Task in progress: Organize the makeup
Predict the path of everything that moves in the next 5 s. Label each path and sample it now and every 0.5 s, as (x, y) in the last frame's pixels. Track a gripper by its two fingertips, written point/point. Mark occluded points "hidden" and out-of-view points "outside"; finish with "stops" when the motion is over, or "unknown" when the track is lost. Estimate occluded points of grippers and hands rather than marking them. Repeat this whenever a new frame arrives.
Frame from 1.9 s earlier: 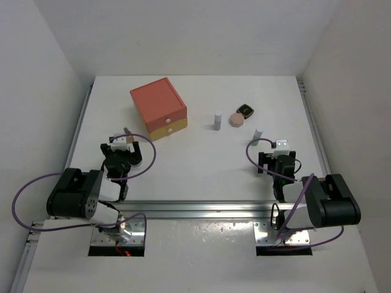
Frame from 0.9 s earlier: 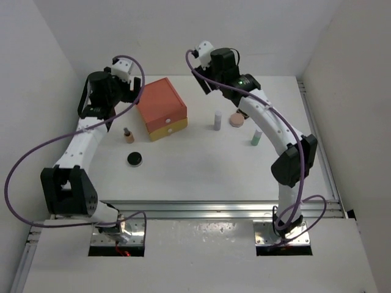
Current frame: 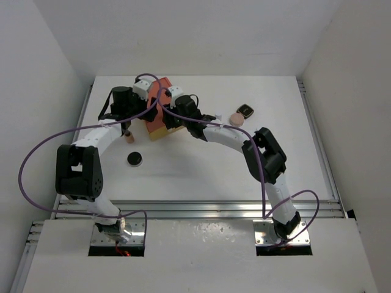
coral drawer: (162, 112) (161, 111) (161, 110) (169, 123) (170, 129) stops
robot's left gripper: (143, 104)/(158, 111) (143, 104)/(157, 110) (143, 104)/(157, 110) (142, 104)/(157, 110) (141, 101)/(157, 109) (141, 87)/(156, 98) (126, 102)/(139, 116) (126, 138)/(139, 152) (123, 152)/(137, 163) (132, 156)/(144, 167) (134, 157)/(143, 165)
robot's right gripper: (163, 120)/(172, 116) (165, 121)/(172, 117) (166, 119)/(168, 117) (177, 134)/(179, 132) (178, 144)/(180, 142) (174, 146)/(182, 138) (174, 153)/(184, 140) (177, 156)/(188, 141) (184, 154)/(194, 136) (188, 156)/(199, 139) (189, 156)/(200, 138)

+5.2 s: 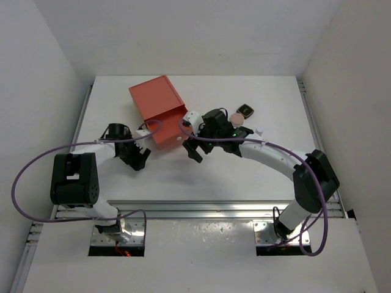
beige foundation bottle: hidden hidden hidden (128, 136) (127, 133) (137, 120) (159, 113) (176, 121) hidden (186, 123) (186, 123)
robot's left gripper: (132, 155)/(145, 166) (126, 143)/(141, 155) (117, 133)/(136, 136) (119, 135)/(133, 136) (124, 135)/(131, 136) (124, 105)/(131, 110) (164, 112)/(168, 118) (174, 118)/(178, 124) (175, 119)/(182, 127) (172, 107)/(179, 115) (147, 90)/(154, 93)
robot's right gripper: (189, 156)/(201, 138) (190, 156)/(202, 139) (190, 156)/(202, 139) (191, 156)/(202, 138) (192, 155)/(203, 138) (194, 152)/(206, 135) (189, 138)/(204, 126) (188, 138)/(203, 127) (186, 139)/(202, 129) (187, 136)/(201, 126) (190, 123)/(193, 120)

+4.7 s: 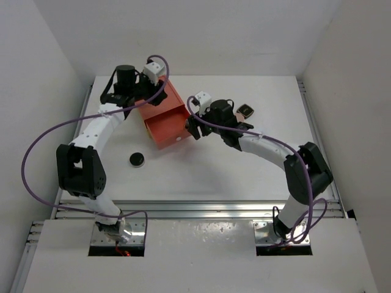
beige foundation bottle: (186, 123) (186, 123) (185, 123) (172, 132) (168, 135) stops
lavender bottle with white cap: hidden hidden hidden (218, 121) hidden (218, 121) (217, 121) hidden (193, 101) (175, 118) (168, 130)
robot's left gripper: (160, 89)/(167, 95) (146, 97)/(153, 100) stops
robot's right gripper: (189, 130)/(200, 121) (190, 118)/(191, 118) (185, 115)/(185, 115) (168, 125)/(169, 125) (169, 110)/(177, 104) (207, 108)/(222, 102) (214, 118)/(219, 116) (217, 110)/(223, 107) (176, 100)/(182, 97) (161, 122)/(166, 121) (165, 127)/(175, 125)

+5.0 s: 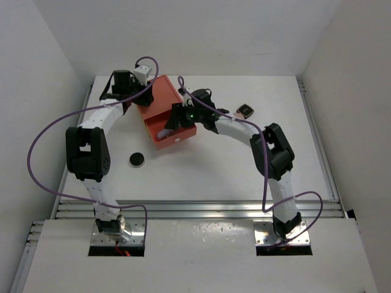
green bottle with white cap: hidden hidden (257, 137) (257, 137) (257, 135) (257, 128) (225, 112) (180, 120) (167, 123) (170, 123) (171, 124)
robot's right gripper: (165, 127)/(175, 125) (167, 110)/(178, 104) (232, 99)/(253, 94) (253, 132)/(270, 129) (253, 134)/(263, 132) (256, 132)/(262, 131) (218, 104)/(224, 101) (168, 118)/(173, 116) (166, 120)/(171, 119) (167, 106)/(177, 102) (187, 130)/(189, 129)

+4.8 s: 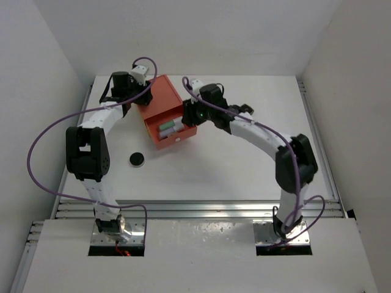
coral drawer: (170, 128) (170, 128) (163, 116) (159, 108) stops
yellow drawer: (162, 120) (162, 120) (161, 119) (160, 117) (160, 117) (160, 116) (160, 116) (165, 122) (169, 128) stops
robot's left gripper: (144, 95)/(152, 97) (144, 95)/(152, 97) (142, 94)/(150, 97) (142, 93)/(150, 96) (143, 93)/(151, 95) (144, 92)/(152, 95) (145, 91)/(152, 94) (144, 91)/(151, 94) (144, 90)/(152, 93) (143, 88)/(153, 93) (136, 92)/(147, 106)
robot's right gripper: (182, 120)/(189, 117) (184, 144)/(184, 143) (173, 121)/(173, 121) (168, 116)/(169, 115) (165, 123)/(175, 120) (164, 125)/(172, 122) (165, 124)/(168, 123) (168, 128)/(170, 127) (177, 142)/(180, 141) (172, 148)/(183, 140) (180, 148)/(191, 137)

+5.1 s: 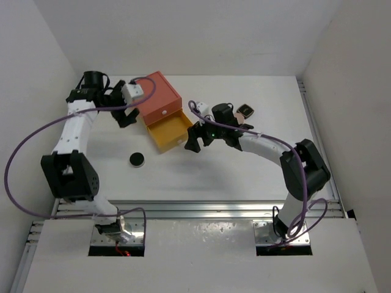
round black-lidded jar: (137, 160) (137, 160) (137, 160) (135, 151) (157, 127) (178, 120) (183, 129) stops
round pink compact: (236, 120) (236, 120) (236, 120) hidden hidden hidden hidden hidden hidden (236, 120) (213, 116)
robot's left gripper: (130, 102)/(138, 121) (139, 150)/(142, 168) (139, 151)/(142, 167) (139, 151)/(141, 163) (168, 124)/(171, 137) (177, 115)/(184, 125) (180, 117)/(190, 131) (177, 115)/(188, 128) (172, 89)/(185, 103) (136, 83)/(154, 91) (138, 88)/(156, 94)
robot's right gripper: (185, 147)/(196, 136) (194, 149)/(205, 138) (196, 151)/(208, 140) (197, 149)/(209, 139) (209, 140)/(224, 132) (217, 144)/(233, 136) (222, 142)/(239, 133) (225, 133)/(241, 128) (227, 114)/(245, 112) (231, 121)/(246, 120) (229, 123)/(242, 122)

